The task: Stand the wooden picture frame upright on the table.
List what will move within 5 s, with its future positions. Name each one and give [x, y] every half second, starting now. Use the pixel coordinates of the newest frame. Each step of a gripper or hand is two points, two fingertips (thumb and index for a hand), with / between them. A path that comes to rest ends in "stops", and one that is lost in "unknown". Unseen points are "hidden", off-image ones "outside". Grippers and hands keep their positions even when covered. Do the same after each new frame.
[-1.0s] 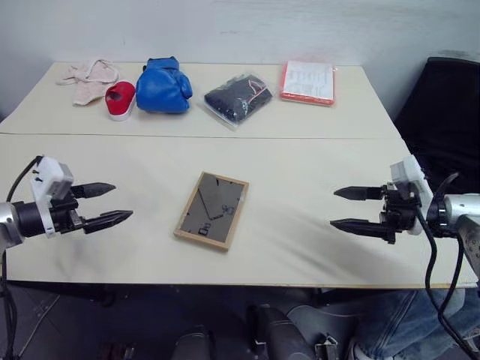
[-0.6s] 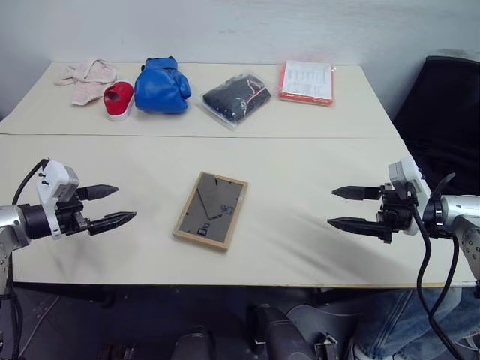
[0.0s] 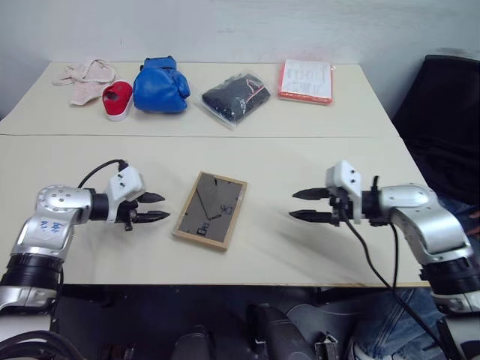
wooden picture frame: [212, 210] [229, 214] [232, 214] [231, 206] [231, 197] [233, 189] [235, 185] [235, 178] [233, 173] [228, 161] [223, 171]
left gripper: [165, 199]/[170, 214] [198, 217]/[201, 218] [192, 228]/[198, 227] [203, 225]/[209, 224] [214, 223]/[220, 221] [224, 220]/[232, 217] [225, 216]/[233, 214] [225, 210]/[233, 207] [225, 205]/[233, 202] [153, 140]/[177, 169] [164, 142]/[193, 173]
right gripper: [293, 195]/[289, 214] [260, 208]/[259, 209] [262, 223]/[261, 226] [263, 207]/[262, 216] [264, 191]/[262, 206] [256, 169]/[249, 196] [253, 171]/[245, 207] [265, 153]/[266, 182] [247, 153]/[251, 162] [252, 155]/[248, 170] [233, 189]/[229, 197]
human hand: [469, 217]/[467, 233] [469, 218]/[466, 235] [470, 219]/[468, 236] outside outside outside outside outside [478, 240]/[475, 256] [462, 235]/[467, 243] outside

